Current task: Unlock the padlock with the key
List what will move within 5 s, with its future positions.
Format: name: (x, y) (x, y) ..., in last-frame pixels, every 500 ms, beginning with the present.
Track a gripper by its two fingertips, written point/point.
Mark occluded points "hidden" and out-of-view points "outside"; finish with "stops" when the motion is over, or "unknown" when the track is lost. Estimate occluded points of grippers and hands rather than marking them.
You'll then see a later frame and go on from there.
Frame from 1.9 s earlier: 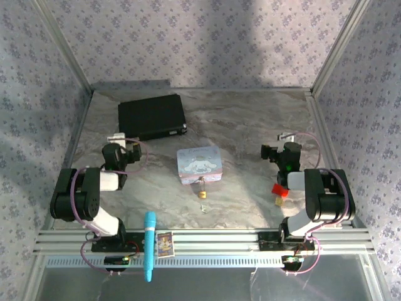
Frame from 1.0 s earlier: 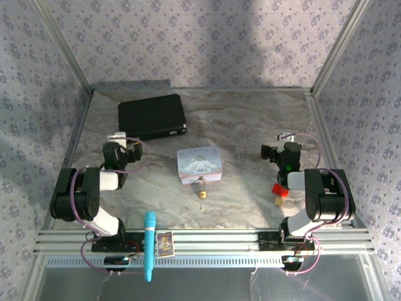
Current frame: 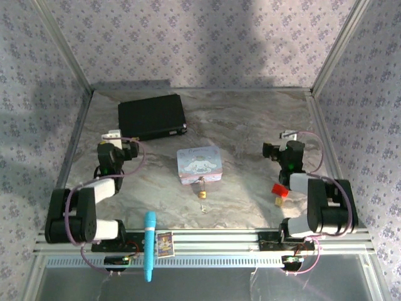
robot's left gripper: (110, 142)/(132, 140) (114, 143)/(130, 133) (154, 163)/(169, 156) (170, 183)/(185, 177) (169, 187)/(183, 180) (167, 188)/(181, 180) (165, 187)/(179, 180) stops
robot's right gripper: (269, 143)/(290, 144) (266, 131)/(287, 134) (229, 163)/(247, 159) (203, 201)/(217, 193) (201, 209)/(210, 204) (203, 210)/(210, 207) (208, 208)/(208, 207) (205, 213)/(207, 212) (206, 211)/(212, 207) (202, 213)/(208, 208) (205, 209)/(205, 209)

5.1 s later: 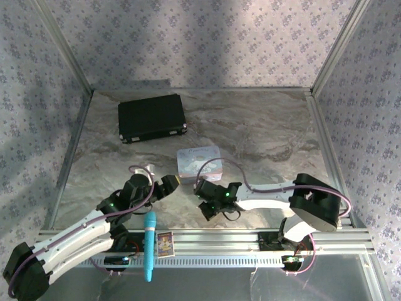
small silver key: hidden (194, 193) (195, 187) (193, 187) (195, 178) (196, 174) (197, 174) (198, 174) (206, 175) (214, 177) (221, 181)
robot's left gripper: (166, 188)/(178, 180) (183, 189)/(190, 186) (190, 185)/(194, 183) (194, 180)/(194, 180) (196, 173)/(196, 173) (196, 169)/(196, 169) (197, 170)/(197, 170) (197, 170)/(197, 170) (187, 168)/(197, 166) (187, 183)/(200, 180) (197, 190)/(207, 189)
robot's right gripper: (206, 209)/(206, 209) (199, 195)/(199, 195) (197, 192)/(197, 192) (193, 194)/(202, 190) (201, 178)/(207, 175) (197, 177)/(199, 176) (197, 177)/(197, 176) (197, 178)/(197, 178) (203, 177)/(203, 177) (220, 179)/(220, 179) (224, 182)/(224, 182)

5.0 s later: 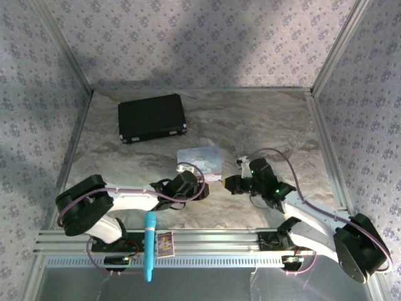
blue and pink tin box: (199, 165) (199, 165) (199, 164) (198, 163) (196, 162) (195, 161) (193, 160) stops
small silver key: (221, 181) (222, 184) (222, 187) (214, 189) (209, 187) stops
robot's left gripper: (197, 190)/(207, 189) (203, 190)/(207, 190) (203, 189)/(205, 188) (203, 185)/(205, 184) (203, 183)/(204, 181) (202, 181)/(203, 180) stops
robot's right gripper: (224, 182)/(224, 182) (226, 185)/(226, 185) (225, 188)/(225, 188) (217, 191)/(217, 192) (212, 189)/(212, 189) (212, 189)/(212, 189) (212, 190)/(212, 190) (209, 188)/(209, 189) (210, 191)/(210, 191) (211, 187)/(211, 187) (211, 188)/(211, 188)

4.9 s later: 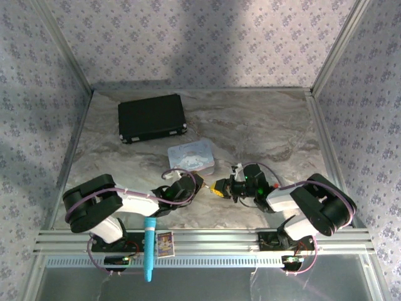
small silver key: (207, 186) (206, 187) (205, 186) (204, 186) (209, 187) (213, 187) (213, 184) (214, 182) (211, 175) (207, 168) (207, 169)
robot's left gripper: (200, 180)/(201, 178) (200, 180)/(201, 178) (198, 181)/(199, 180) (198, 182)/(200, 179) (200, 184)/(202, 181) (197, 187)/(202, 180) (206, 185)/(210, 180) (212, 180)/(212, 180) (202, 172)/(202, 172) (206, 167)/(206, 167) (206, 171)/(206, 171)
robot's right gripper: (211, 188)/(211, 188) (210, 188)/(210, 188) (208, 186)/(208, 186) (205, 185)/(205, 185) (210, 186)/(210, 186) (219, 186)/(219, 186) (216, 182)/(216, 182) (217, 181)/(217, 182) (227, 163)/(239, 167) (212, 177)/(215, 174) (206, 173)/(206, 172)

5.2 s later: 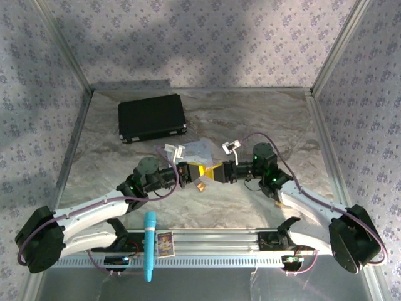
small silver key: (207, 170) (208, 169) (208, 171) (215, 174) (220, 178) (222, 180) (222, 181) (221, 182) (220, 183) (212, 188) (207, 189)
robot's left gripper: (205, 167)/(205, 167) (207, 166)/(207, 166) (206, 167)/(206, 167) (183, 166)/(197, 162) (180, 185)/(195, 180) (191, 183)/(203, 177) (192, 184)/(200, 181) (193, 185)/(200, 182) (197, 184)/(199, 183) (197, 185)/(199, 183) (194, 185)/(195, 184)
robot's right gripper: (206, 174)/(207, 172) (207, 171)/(207, 171) (209, 172)/(209, 172) (218, 173)/(218, 173) (224, 180)/(224, 180) (225, 181)/(225, 181) (226, 182)/(226, 182) (225, 182)/(225, 182) (224, 183)/(224, 183) (213, 195)/(214, 195) (209, 187)/(209, 187)

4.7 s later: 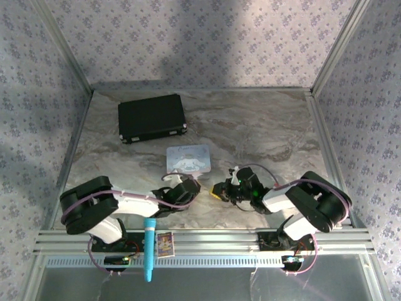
small silver key: (208, 190) (206, 189) (204, 188) (202, 187) (200, 189) (200, 189) (200, 188) hidden (201, 189) (203, 187) hidden
robot's right gripper: (211, 191)/(211, 191) (208, 187)/(208, 187) (207, 188)/(207, 188) (205, 188)/(205, 188) (203, 191)/(203, 191) (203, 190)/(203, 190) (203, 189)/(203, 190) (201, 189)/(201, 189) (202, 189)/(202, 189) (207, 185)/(207, 186) (208, 187)/(208, 187)

